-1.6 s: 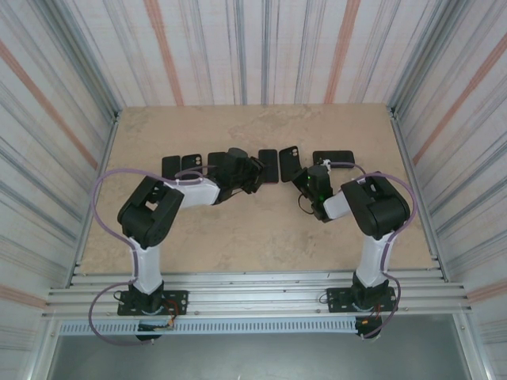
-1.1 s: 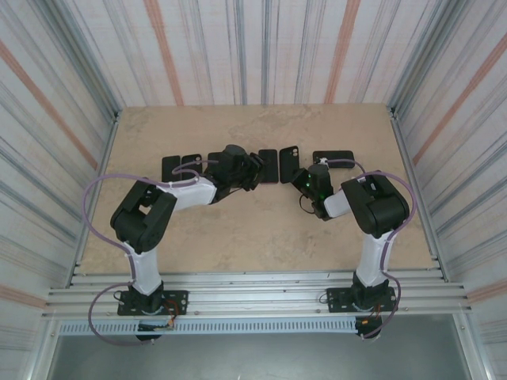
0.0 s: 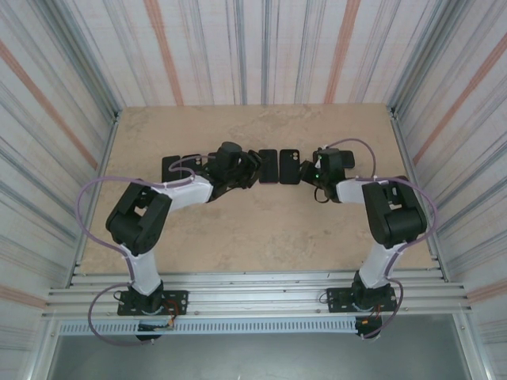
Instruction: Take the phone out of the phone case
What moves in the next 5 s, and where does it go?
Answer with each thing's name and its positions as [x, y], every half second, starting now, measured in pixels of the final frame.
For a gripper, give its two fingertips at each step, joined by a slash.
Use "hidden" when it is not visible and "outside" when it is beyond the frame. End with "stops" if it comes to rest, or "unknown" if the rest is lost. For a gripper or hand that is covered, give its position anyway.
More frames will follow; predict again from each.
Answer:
robot's left gripper: [260, 173]/[268, 158] [252, 160]/[266, 145] [236, 161]/[250, 147] [233, 161]/[246, 147] stops
robot's right gripper: [298, 168]/[309, 172] [321, 146]/[342, 152] [327, 143]/[349, 154] [326, 154]/[345, 171] [324, 154]/[340, 172] [325, 144]/[342, 162] [323, 143]/[340, 160] [324, 145]/[339, 162] [325, 150]/[339, 164] [328, 153]/[341, 166] [328, 154]/[341, 166]

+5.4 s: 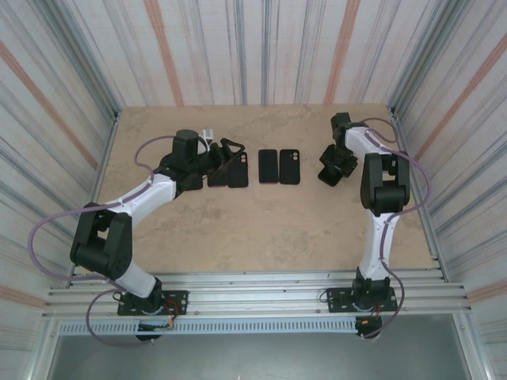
blue-edged phone: [336, 166] [331, 181] [314, 188] [304, 179] [301, 177] [299, 177] [287, 154] [289, 135] [292, 129] stops
black phone case: [336, 166] [331, 181] [314, 188] [304, 179] [301, 177] [299, 177] [287, 154] [289, 135] [292, 129] stops
robot's left gripper: [231, 162]/[243, 148] [232, 161]/[243, 148] [259, 169]/[272, 161] [289, 164]/[300, 163] [296, 169]/[299, 168] [295, 167]/[296, 167] [278, 147]/[279, 146] [279, 127]/[280, 126] [282, 123]/[282, 122] stops
robot's right gripper: [326, 165]/[342, 175] [322, 185]/[341, 192] [303, 190]/[321, 192] [294, 184]/[311, 183] [292, 183]/[308, 181] [290, 182]/[308, 179] [295, 178]/[310, 178] [293, 164]/[296, 168] [295, 154]/[295, 155] stops

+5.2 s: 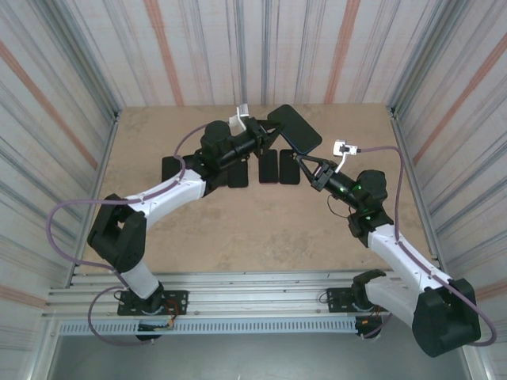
blue-edged phone: [295, 130] [289, 130] [283, 131] [272, 147] [267, 160] [265, 162] [265, 163] [263, 164] [262, 162] [263, 162] [265, 160]
black phone case: [295, 130] [289, 130] [283, 131] [272, 147] [267, 160] [265, 162] [265, 163] [263, 164] [262, 162] [263, 162] [265, 160]
robot's left gripper: [284, 124]/[284, 122] [284, 121]/[284, 119] [277, 118]/[277, 118] [267, 137]/[267, 138] [261, 152]/[261, 154] [260, 153]/[260, 155] [260, 154]/[260, 156] [259, 154]/[258, 156] [259, 152]/[258, 153] [260, 151]/[259, 152] [262, 148]/[262, 149]
robot's right gripper: [297, 157]/[298, 157] [304, 158]/[306, 158] [301, 163]/[309, 160] [284, 183]/[288, 172] [275, 192]/[276, 185] [272, 195]/[272, 188] [272, 193]/[272, 190] [268, 194]/[268, 191] [267, 191]/[268, 188] [269, 185]/[270, 182] [270, 177]/[273, 168]

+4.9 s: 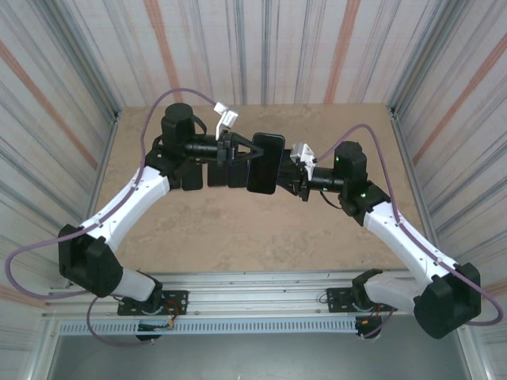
blue-edged phone: [265, 163] [265, 146] [265, 133] [265, 131] [266, 136] [276, 131] [280, 132] [280, 133] [280, 134] [282, 136] [284, 133]
black phone case: [265, 163] [265, 146] [265, 133] [265, 131] [266, 136] [276, 131] [280, 133] [280, 134] [281, 135] [282, 137] [285, 136]
robot's left gripper: [262, 151]/[262, 152] [258, 133]/[258, 133] [254, 121]/[254, 120] [252, 122]/[252, 121] [252, 133]/[252, 127] [258, 148]/[261, 134] [276, 161]/[278, 148] [285, 156]/[287, 144] [284, 158]/[284, 146] [279, 150]/[278, 141] [283, 143]/[282, 141]
robot's right gripper: [269, 179]/[272, 170] [273, 166]/[277, 159] [279, 143]/[280, 144] [277, 139]/[276, 140] [278, 141]/[278, 142] [286, 137]/[286, 138] [288, 139]/[288, 140] stops

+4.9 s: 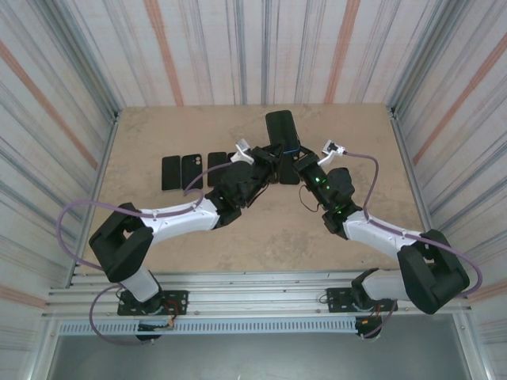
blue-edged phone: [283, 133] [289, 133] [283, 127] [297, 145] [308, 159] [314, 165] [317, 164] [320, 161] [318, 164] stops
black phone case: [284, 135] [291, 136] [305, 135] [329, 144] [345, 151] [347, 155] [346, 158] [345, 161] [344, 164] stops
robot's left gripper: [282, 143]/[282, 142] [286, 145]/[286, 143] [282, 139]/[281, 137] [296, 155]/[296, 154] [309, 165]/[310, 164] [314, 171]/[315, 169] [316, 169]/[317, 168] [319, 166]/[320, 165] [315, 173]/[319, 167] [313, 179]/[320, 167] [309, 182]/[319, 170]
robot's right gripper: [289, 143]/[289, 143] [298, 147]/[298, 148] [309, 145]/[310, 145] [340, 148]/[341, 149] [352, 157]/[352, 158] [353, 162]/[354, 163] [351, 165]/[352, 165] [351, 166]/[352, 167] [351, 168]/[352, 168] [349, 171]/[349, 172] [347, 169]/[347, 170]

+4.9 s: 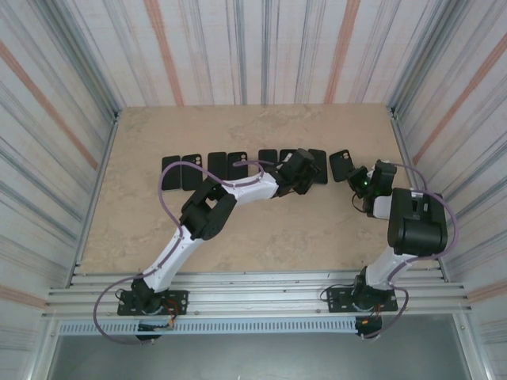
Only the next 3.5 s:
robot's left gripper: [310, 182]/[319, 169] [308, 182]/[318, 170] [308, 175]/[319, 163] [301, 163]/[316, 152] [264, 147]/[289, 150] [193, 172]/[218, 176] [166, 174]/[193, 176] [168, 179]/[194, 184]
robot's right gripper: [347, 170]/[348, 170] [344, 168]/[345, 171] [343, 164]/[348, 175] [346, 164]/[356, 177] [330, 151]/[350, 159] [335, 177]/[361, 180] [335, 176]/[360, 178] [336, 172]/[361, 174]

